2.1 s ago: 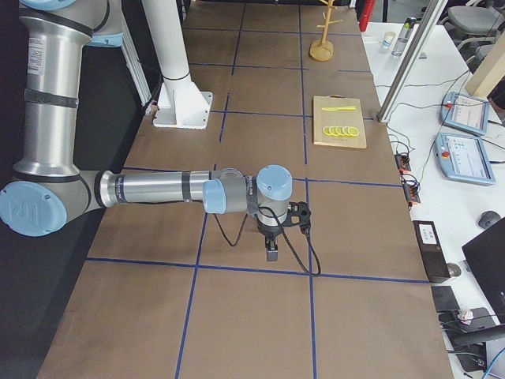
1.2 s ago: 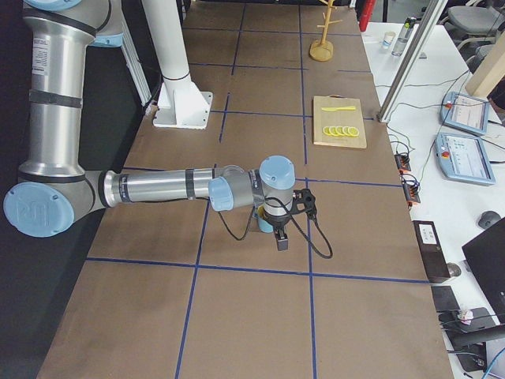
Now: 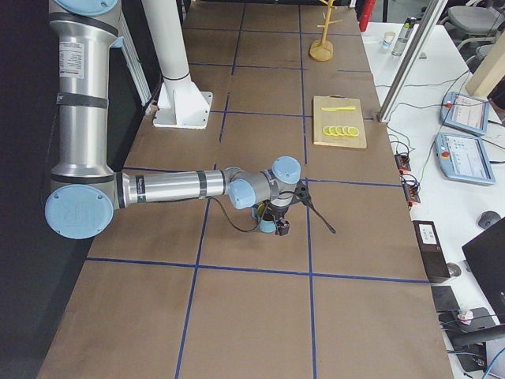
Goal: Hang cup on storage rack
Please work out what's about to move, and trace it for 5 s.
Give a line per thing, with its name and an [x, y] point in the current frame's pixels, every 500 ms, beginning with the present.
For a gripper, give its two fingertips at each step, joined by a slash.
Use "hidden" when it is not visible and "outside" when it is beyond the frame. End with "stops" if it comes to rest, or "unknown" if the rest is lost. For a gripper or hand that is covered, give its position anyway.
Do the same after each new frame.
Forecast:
blue cup with yellow inside: [265, 219] [265, 219] [269, 209] [279, 180] [290, 152] [288, 130] [280, 114] [275, 108] [272, 107] stops
robot's right gripper: [268, 214]/[278, 233] [267, 223]/[272, 232] [272, 223]/[272, 223] [282, 196]/[283, 197] [293, 159]/[293, 160] [289, 135]/[289, 135] [276, 115]/[276, 116] [269, 108]/[269, 109] [266, 108]/[266, 108] [271, 104]/[268, 108] [295, 98]/[288, 112]

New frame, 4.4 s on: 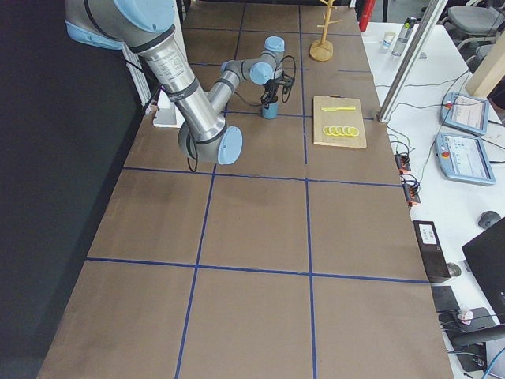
robot's left gripper: [271, 4]/[270, 10] [271, 3]/[270, 9] [275, 2]/[274, 8] [281, 1]/[279, 7] [285, 2]/[281, 8] [285, 12]/[280, 16] [282, 42]/[274, 47] [279, 70]/[267, 76] [281, 88]/[268, 92] [271, 99]/[256, 103] [269, 104]/[254, 108]
robot's right gripper: [269, 106]/[266, 109] [292, 97]/[285, 110] [312, 133]/[311, 150] [305, 195]/[310, 218] [276, 236]/[281, 263] [275, 237]/[279, 264] [276, 236]/[280, 263] stops

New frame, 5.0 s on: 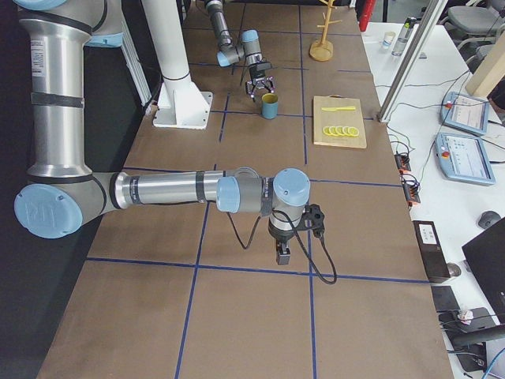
blue cup with yellow inside: [270, 106] [271, 104] [273, 103] [274, 101] [290, 85] [303, 69] [312, 54] [321, 39] [328, 27] [334, 17] [339, 7]
robot's left gripper: [269, 104]/[254, 108] [269, 108]/[256, 111] [265, 110]/[261, 111] [271, 103]/[268, 104] [281, 90]/[280, 90] [298, 66]/[298, 65] [303, 53]/[306, 51] [311, 40]/[313, 37] [319, 27]/[321, 23] [324, 19]/[326, 15] [327, 10]/[329, 6]
robot's right gripper: [276, 233]/[280, 260] [276, 232]/[279, 259] [275, 232]/[279, 259] [275, 232]/[279, 259] [275, 234]/[278, 261] [275, 234]/[278, 261] [275, 234]/[279, 260] [276, 232]/[281, 258] [279, 228]/[284, 255] [281, 225]/[286, 251] [281, 224]/[287, 250]

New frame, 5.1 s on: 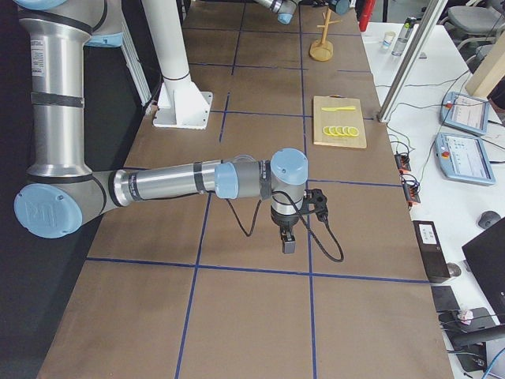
blue cup with yellow inside: [340, 5] [337, 6] [334, 7] [333, 9] [336, 13] stops
robot's left gripper: [328, 9]/[330, 5] [327, 9]/[329, 5] [324, 11]/[325, 7] [321, 12]/[322, 9] [318, 18]/[322, 9] [312, 20]/[319, 4] [302, 19]/[309, 3] [297, 13]/[301, 1] [301, 9]/[298, 3] [309, 4]/[302, 5] outside/[309, 5]

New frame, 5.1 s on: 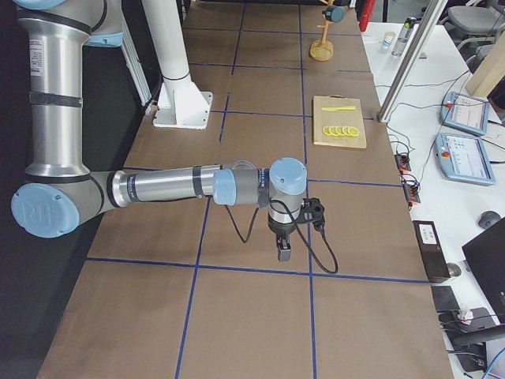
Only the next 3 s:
robot's left gripper: outside/[309, 5] outside/[303, 5] [297, 1]/[294, 7] [291, 1]/[291, 7] outside/[279, 4] outside/[275, 5] outside/[273, 5]
robot's right gripper: [278, 231]/[282, 258] [277, 231]/[281, 258] [276, 232]/[280, 258] [275, 232]/[278, 259] [272, 234]/[275, 261] [266, 238]/[269, 266] [265, 240]/[267, 267]

